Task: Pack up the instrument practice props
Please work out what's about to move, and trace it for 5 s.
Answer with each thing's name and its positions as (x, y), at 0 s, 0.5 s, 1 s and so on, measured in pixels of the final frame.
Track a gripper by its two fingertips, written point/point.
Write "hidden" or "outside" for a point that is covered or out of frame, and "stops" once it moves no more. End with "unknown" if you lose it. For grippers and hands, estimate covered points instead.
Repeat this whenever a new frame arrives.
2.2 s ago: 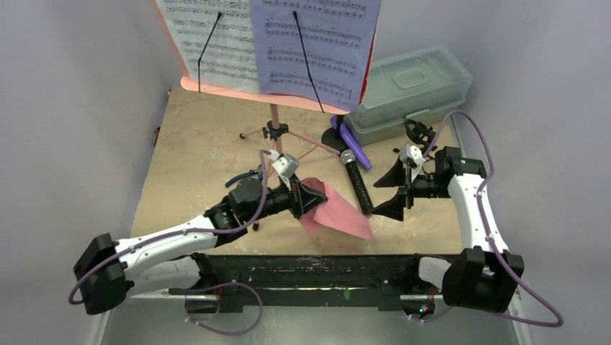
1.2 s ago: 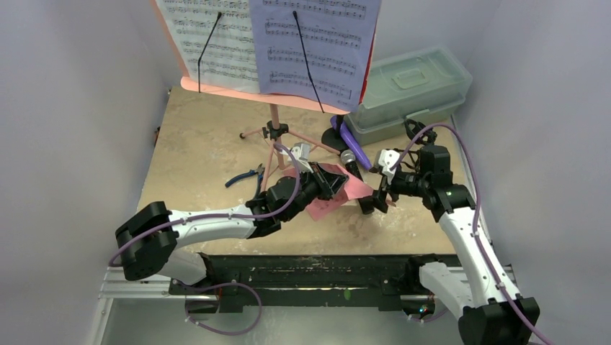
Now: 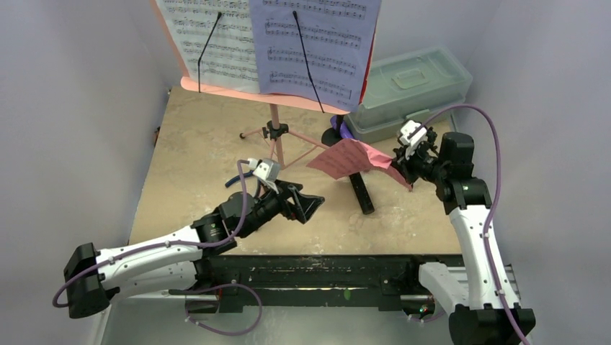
pink music sheet: (356, 160) (387, 178) (402, 189) (411, 198) stops
robot's left gripper: (303, 186)/(323, 197) (279, 195)/(300, 206) (276, 197)/(297, 209) (272, 196)/(295, 208) (268, 184)/(291, 199) (273, 173)/(298, 190) (285, 171)/(309, 191) (272, 182)/(297, 201) (267, 185)/(292, 204) stops
robot's right gripper: (390, 162)/(390, 162) (420, 171)/(420, 171) (442, 196)/(445, 195) (436, 192)/(461, 183) (397, 192)/(413, 174) (391, 190)/(402, 167) (381, 146)/(394, 112) (382, 107)/(382, 79) (375, 105)/(372, 80) (367, 102)/(368, 79) (362, 100)/(366, 78)

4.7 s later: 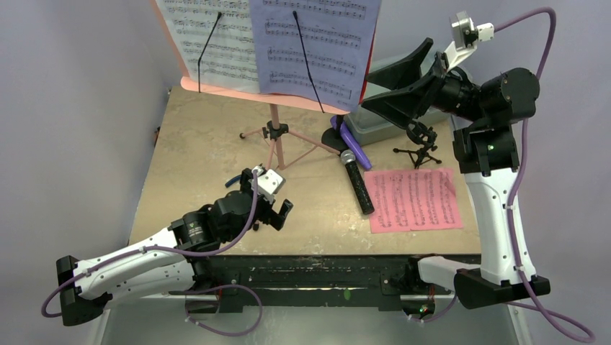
lavender music sheet: (313, 46) (313, 46) (312, 46) (311, 47) (329, 47) (346, 47) (368, 45) (388, 64) (387, 139) (387, 171) (396, 198)
robot's right gripper: (364, 101)/(367, 78) (361, 99)/(365, 78) (358, 95)/(361, 82) (357, 80)/(361, 72) (356, 73)/(358, 68) (358, 62)/(358, 62) (405, 57)/(405, 57) (431, 80)/(431, 80) (437, 121)/(437, 121) (428, 171)/(428, 171) (429, 185)/(429, 185)

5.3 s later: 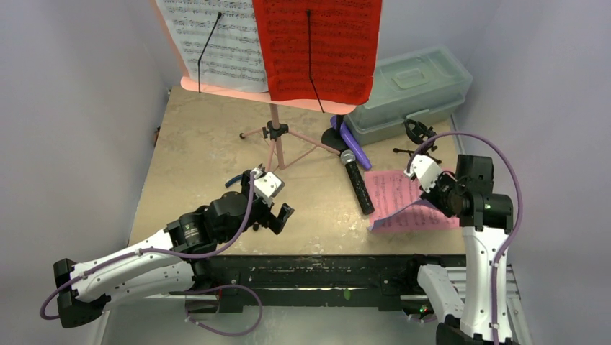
robot's left gripper: (270, 188)/(293, 209) (270, 188)/(293, 209) (270, 188)/(293, 209) (270, 188)/(293, 209) (270, 188)/(292, 209) (269, 185)/(293, 206) (278, 177)/(302, 198) (269, 182)/(294, 202) stops
robot's right gripper: (439, 198)/(439, 198) (444, 180)/(444, 180) (437, 175)/(439, 174) (431, 177)/(444, 167) (408, 183)/(424, 170) (379, 194)/(391, 176) (373, 194)/(379, 174) (380, 152)/(385, 131) (373, 117)/(373, 104) (369, 104)/(369, 95) (368, 98)/(368, 89)

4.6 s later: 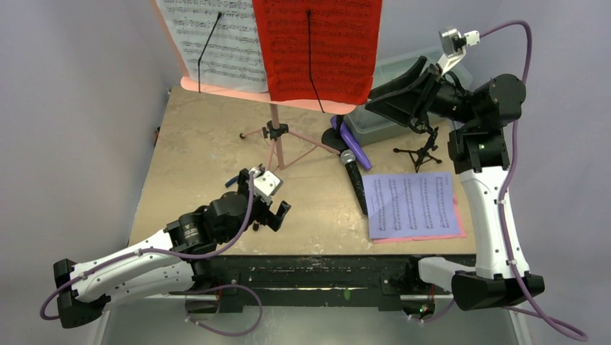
red music sheet: (318, 47) (318, 47) (318, 47) (318, 47) (318, 47) (324, 50) (353, 50) (369, 50) (370, 82) (367, 123) (375, 146)
robot's right gripper: (368, 104)/(368, 94) (368, 96)/(369, 86) (364, 89)/(364, 83) (365, 77)/(366, 73) (362, 72)/(363, 69) (365, 69)/(365, 69) (400, 64)/(400, 64) (417, 63)/(417, 63) (427, 72)/(427, 72) (429, 81)/(429, 81) (425, 100)/(425, 100)

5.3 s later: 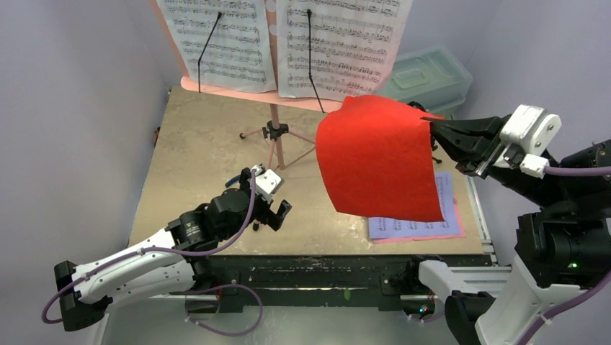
red music sheet: (379, 160) (377, 146) (383, 131) (388, 163) (382, 193) (388, 201) (391, 198) (398, 220) (405, 222) (405, 200) (397, 185)
robot's right gripper: (422, 115)/(422, 115) (415, 136)/(415, 136) (415, 153)/(415, 153) (417, 162)/(417, 162) (417, 169)/(417, 169) (424, 189)/(424, 189) (429, 187)/(429, 187) (433, 198)/(433, 198) (432, 196)/(432, 196) (426, 166)/(426, 165) (423, 166)/(424, 165)

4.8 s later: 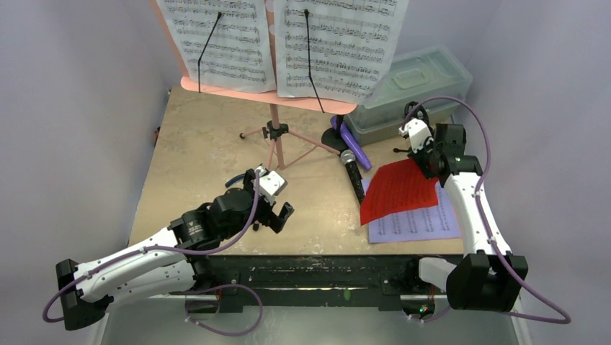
robot's left gripper: (271, 188)/(293, 209) (270, 188)/(293, 209) (270, 188)/(293, 209) (270, 188)/(292, 209) (272, 184)/(294, 206) (276, 146)/(300, 163) (273, 94)/(304, 102) (250, 55)/(270, 53) (267, 58)/(277, 61) (281, 65)/(286, 66) (292, 65)/(295, 67)
robot's right gripper: (424, 166)/(425, 166) (424, 165)/(425, 164) (423, 167)/(430, 164) (405, 167)/(421, 159) (380, 180)/(393, 165) (377, 185)/(390, 169) (375, 189)/(387, 171) stops

